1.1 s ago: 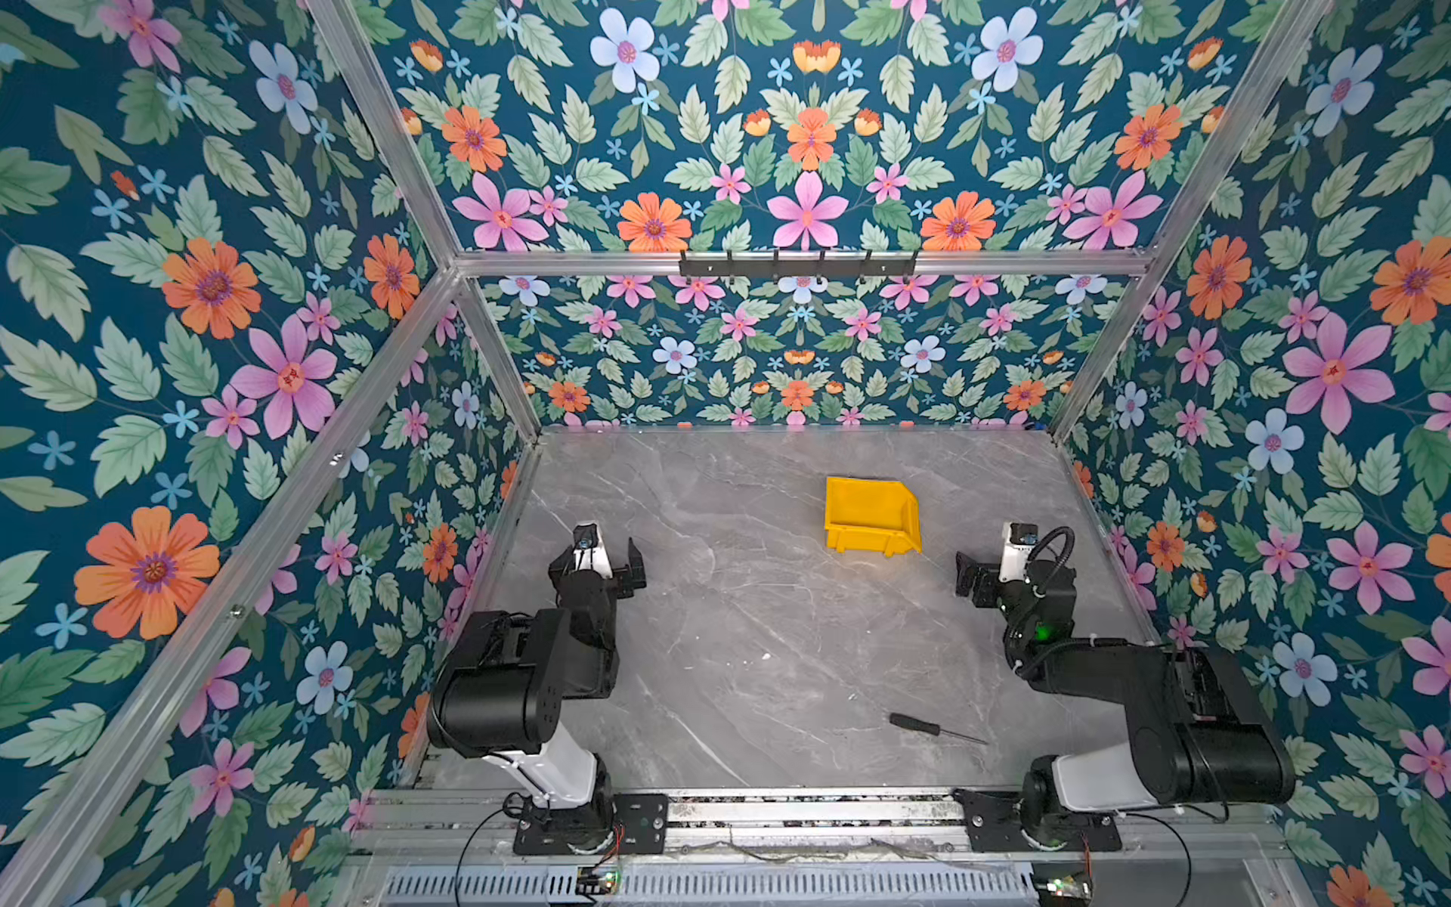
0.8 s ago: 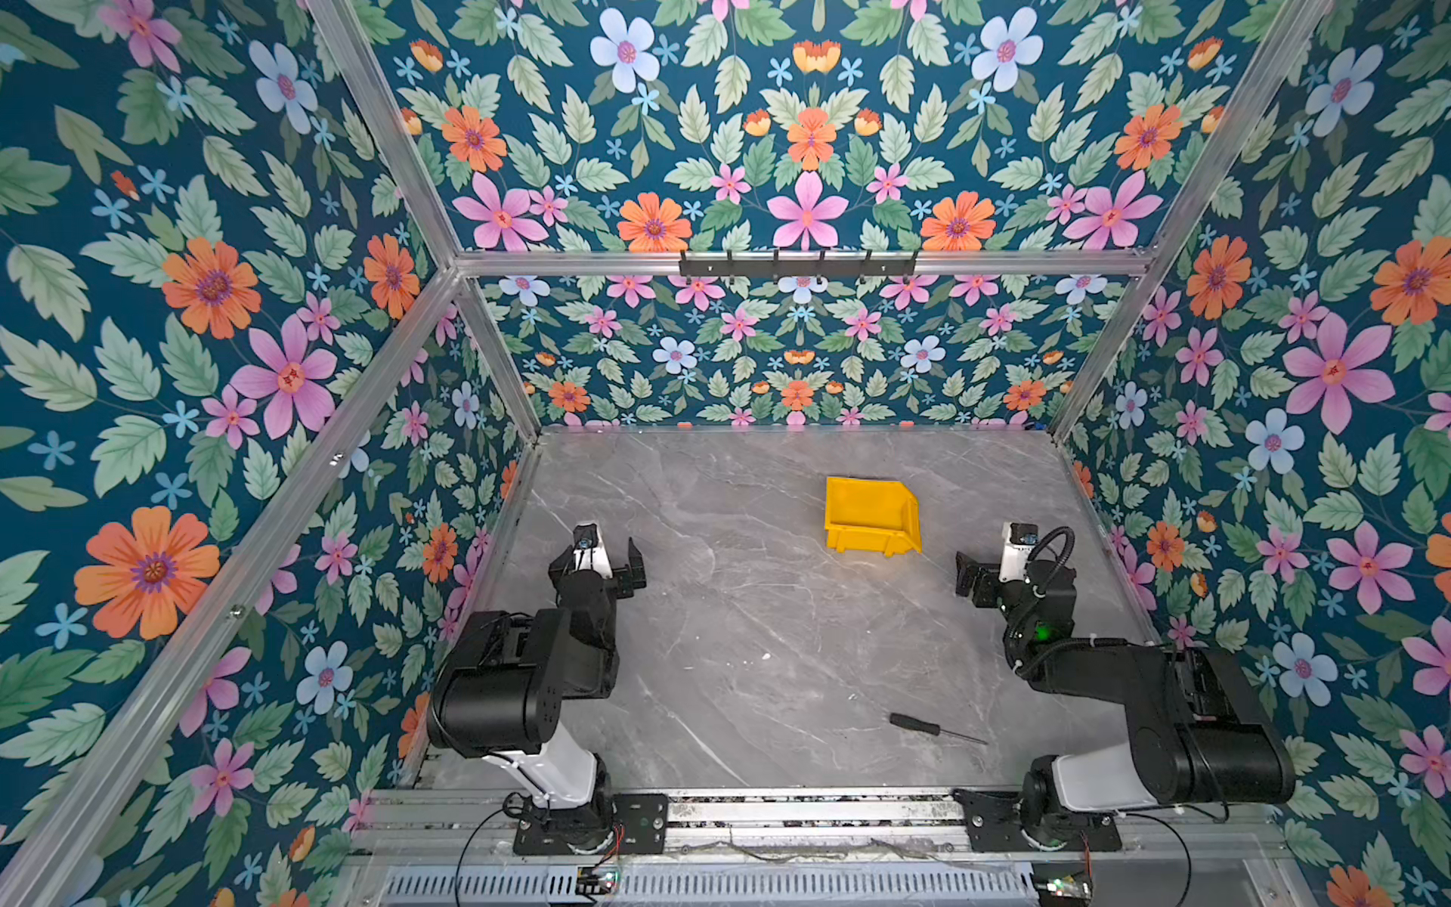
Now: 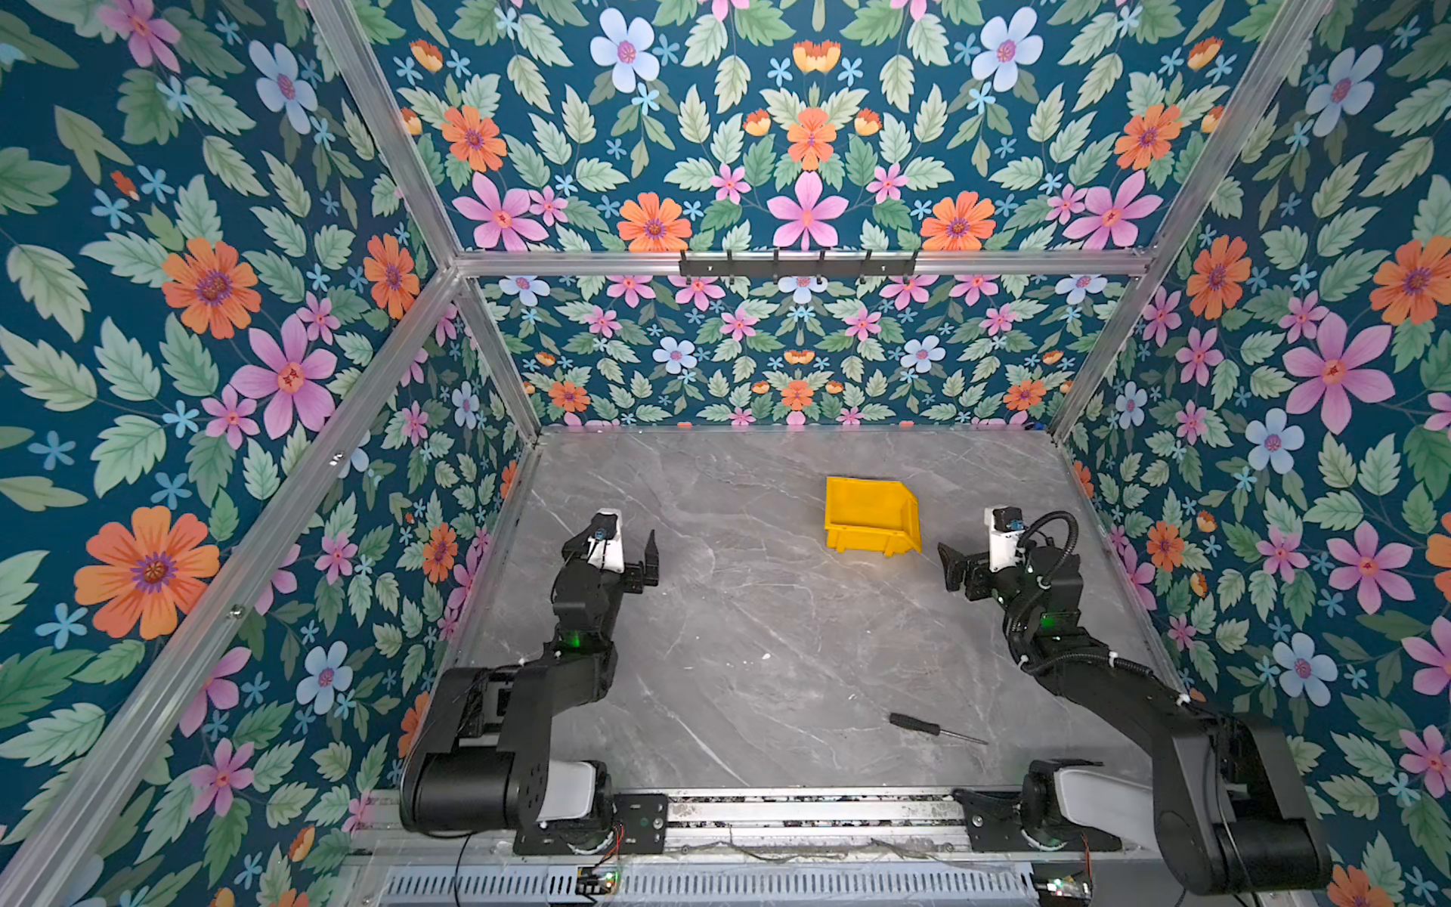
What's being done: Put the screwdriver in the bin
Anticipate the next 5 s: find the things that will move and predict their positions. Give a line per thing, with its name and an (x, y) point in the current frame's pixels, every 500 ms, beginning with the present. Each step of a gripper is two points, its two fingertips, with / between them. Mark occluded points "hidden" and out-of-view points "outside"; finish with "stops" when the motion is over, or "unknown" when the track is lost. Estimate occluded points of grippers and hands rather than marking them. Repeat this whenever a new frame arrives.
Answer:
black-handled screwdriver: (932, 728) (932, 728) (932, 728) (932, 728) (934, 728) (943, 728) (948, 698) (940, 612) (917, 549) (884, 512) (877, 516)
left gripper: (653, 528)/(585, 533) (739, 588)/(697, 557) (774, 644)/(751, 593) (775, 688)/(764, 629) (772, 694)/(763, 633) (769, 694)/(759, 633) (766, 689)/(755, 628) (778, 655)/(757, 597) (786, 622)/(759, 568) (789, 610)/(759, 558) (782, 610)/(751, 558)
right gripper: (939, 542)/(1002, 537) (918, 621)/(965, 588) (914, 699)/(942, 648) (917, 753)/(927, 702) (905, 728)/(911, 711) (918, 730)/(923, 717) (925, 701)/(930, 687) (919, 612)/(923, 600) (897, 550)/(902, 539) (866, 515)/(871, 503) (863, 518)/(867, 507)

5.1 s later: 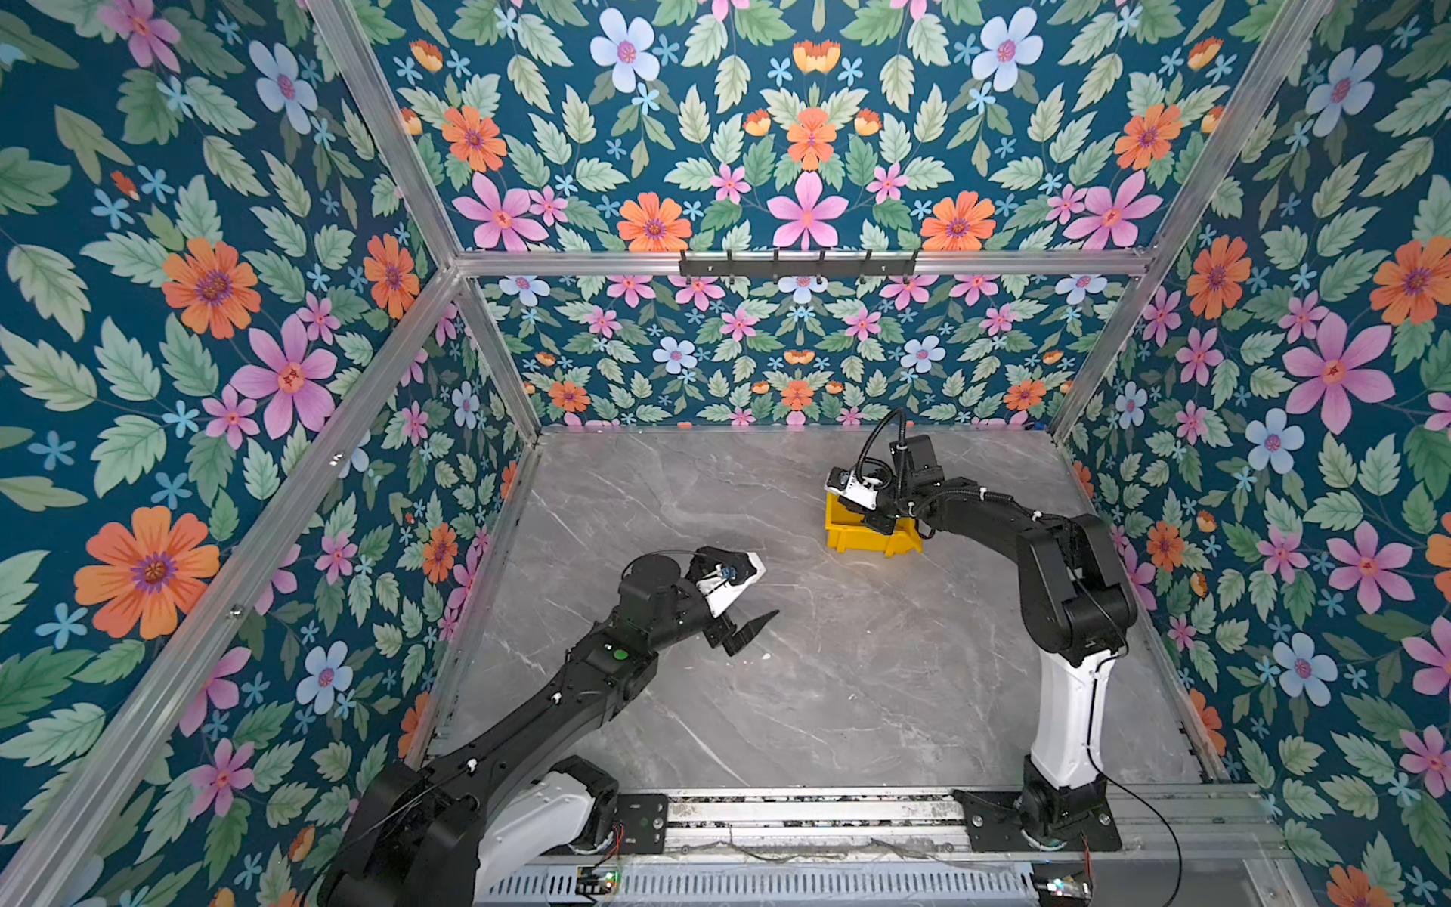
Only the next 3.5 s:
left gripper: (780, 610)/(748, 558) (777, 603)/(739, 553) (759, 584)/(711, 541) (688, 564)/(626, 550) (644, 553)/(577, 558) (635, 545)/(567, 554) stops
right gripper: (862, 519)/(866, 508) (860, 515)/(876, 491) (865, 507)/(898, 474) (909, 539)/(964, 519) (951, 566)/(1013, 562) (959, 564)/(1023, 564) (955, 553)/(1021, 553) (954, 551)/(1020, 551)

